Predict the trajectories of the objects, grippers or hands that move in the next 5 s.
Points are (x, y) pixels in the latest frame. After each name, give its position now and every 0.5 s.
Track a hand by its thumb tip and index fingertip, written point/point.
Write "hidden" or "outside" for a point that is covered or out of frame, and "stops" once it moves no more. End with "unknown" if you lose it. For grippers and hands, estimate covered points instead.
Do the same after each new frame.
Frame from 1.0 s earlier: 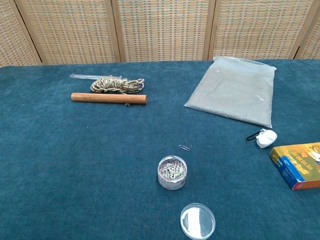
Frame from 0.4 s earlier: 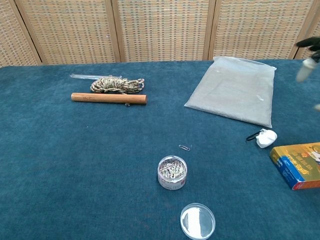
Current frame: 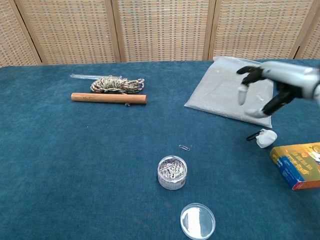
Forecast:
silver paper clip: (185, 148) (185, 148) (185, 148) (185, 148) (182, 148) (181, 149) (181, 149) (180, 149) (180, 149) (173, 141) (162, 149)
robot hand: (246, 113)/(241, 104) (207, 140)/(205, 133) (192, 148)/(190, 142) (189, 151)/(187, 146) (187, 151)/(186, 145) (184, 150)/(182, 144) (182, 149)/(180, 146) (181, 149)/(180, 148) (179, 151)/(181, 148) (171, 143)/(174, 140) (160, 152)/(163, 149)

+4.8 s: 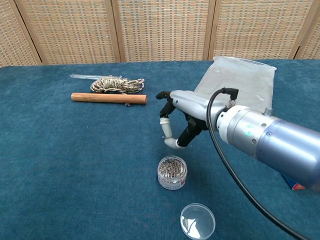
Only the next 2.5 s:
silver paper clip: (167, 138) (156, 163) (164, 162) (169, 164) (169, 166) (169, 166)
robot hand: (165, 140)/(169, 137) (154, 165)/(158, 161) (162, 164)/(166, 161) (168, 163)/(168, 158) (181, 151)/(175, 143) (198, 134)/(191, 125)

